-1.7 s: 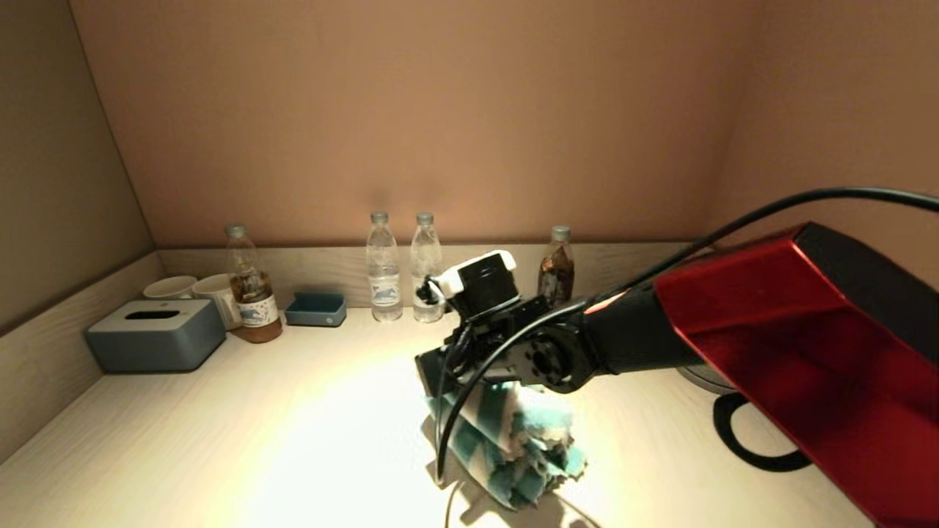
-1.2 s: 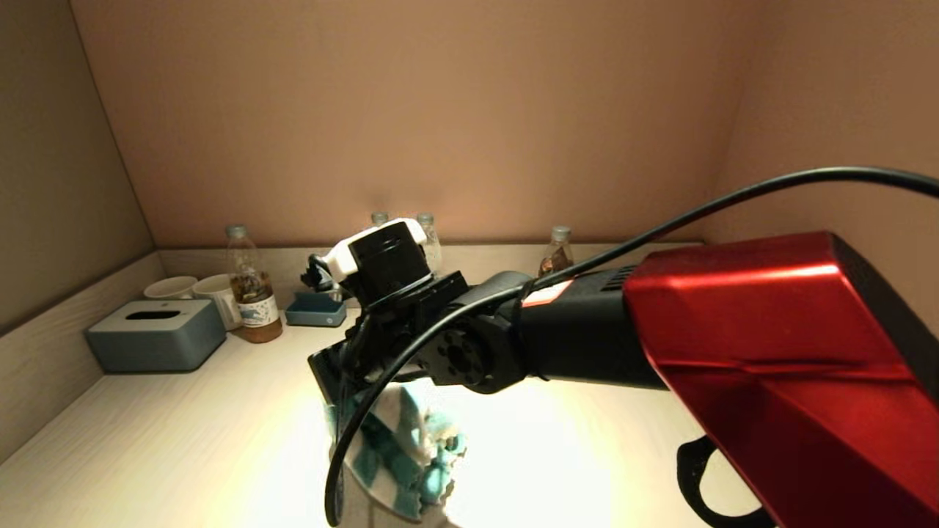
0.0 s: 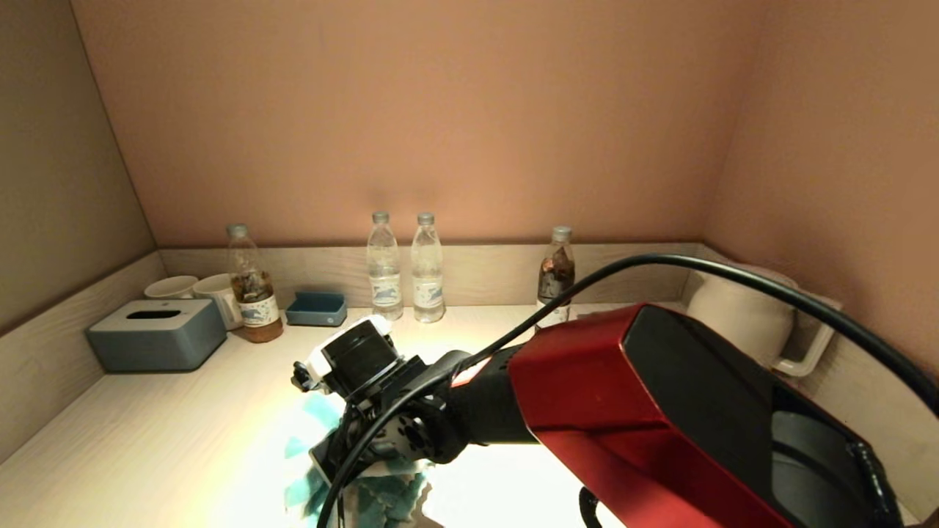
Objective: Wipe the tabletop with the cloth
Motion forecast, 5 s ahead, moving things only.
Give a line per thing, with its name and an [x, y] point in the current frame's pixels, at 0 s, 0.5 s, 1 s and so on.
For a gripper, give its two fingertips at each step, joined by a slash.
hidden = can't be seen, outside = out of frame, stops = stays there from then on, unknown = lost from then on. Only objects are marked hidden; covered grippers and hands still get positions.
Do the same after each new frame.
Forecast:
teal and white striped cloth: [352, 469] [401, 463] [449, 456] [494, 450] [492, 448] [470, 455] [433, 466] [403, 471] [409, 474] [420, 478] [439, 483]
robot's right gripper: [342, 437]/[343, 437] [383, 436]/[383, 436] [447, 430]/[447, 430] [522, 428]/[523, 428] [519, 395]/[519, 395] [421, 378]/[422, 378] [355, 366]/[355, 366] [310, 389]/[310, 389] [346, 400]/[346, 399] [376, 422]/[376, 422] [394, 440]/[394, 440]

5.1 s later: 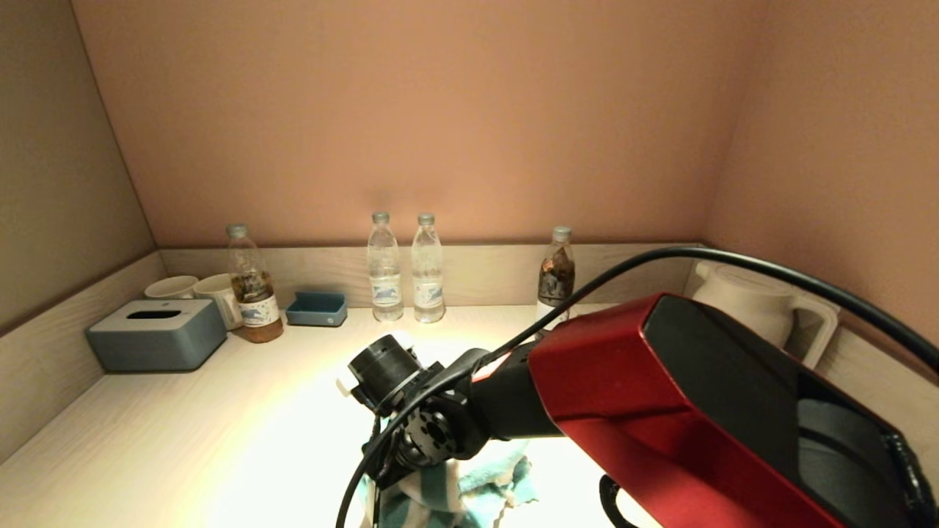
teal and white striped cloth: [445, 484] [500, 490] [560, 483] [592, 476] [611, 462] [630, 444] [657, 418] [744, 345] [814, 309] [833, 330] [837, 333]
robot's right gripper: [406, 448]/[406, 448] [452, 449]/[453, 448] [526, 448]/[527, 447] [566, 420]/[567, 420] [602, 405]/[603, 405] [635, 362]/[635, 362] [708, 299]/[709, 299] [827, 169]/[828, 169] outside outside outside

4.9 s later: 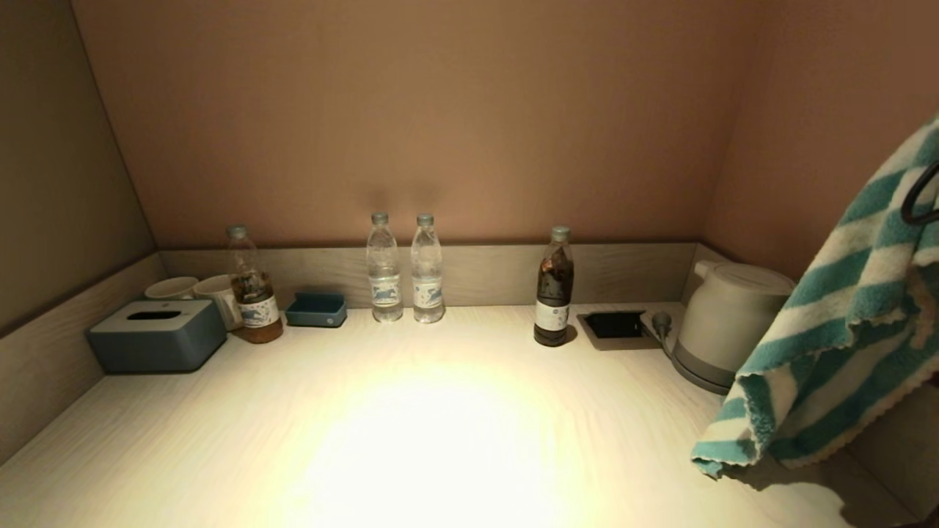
teal and white striped cloth: [839, 330] [832, 341] [823, 356] [810, 371] [796, 384] [783, 394] [777, 398] [774, 404] [772, 410] stops
robot's right gripper: outside outside [901, 197]/[902, 197] [862, 235]/[863, 236] [830, 276]/[831, 276] [812, 301]/[813, 301] [800, 317]/[800, 317] [788, 351]/[788, 351] [778, 381]/[779, 381] [776, 404]/[776, 404] [770, 408]/[771, 408]

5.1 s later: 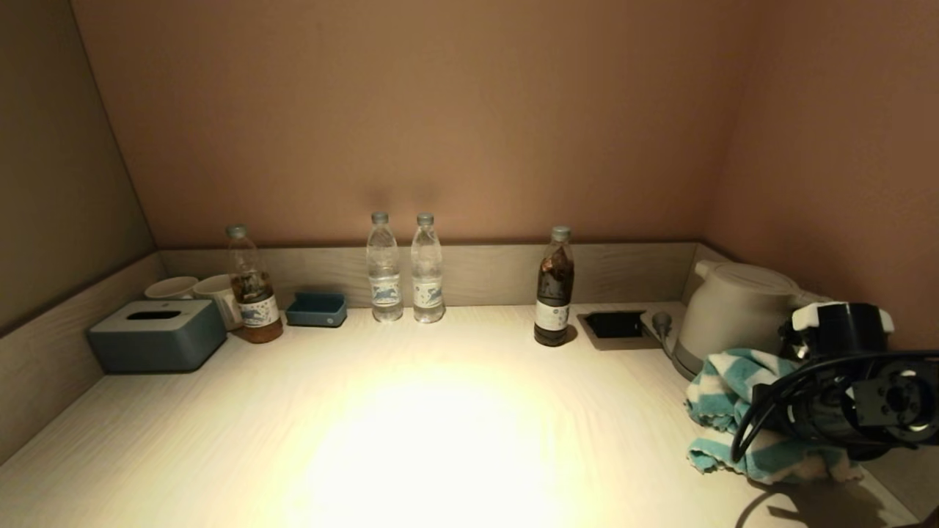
robot's right gripper: [770, 409]/[770, 409] [754, 408]/[783, 414] [744, 395]/[811, 409] [738, 342]/[827, 355] [747, 311]/[849, 325] [806, 291]/[870, 295] [896, 254]/[897, 254] outside outside stops

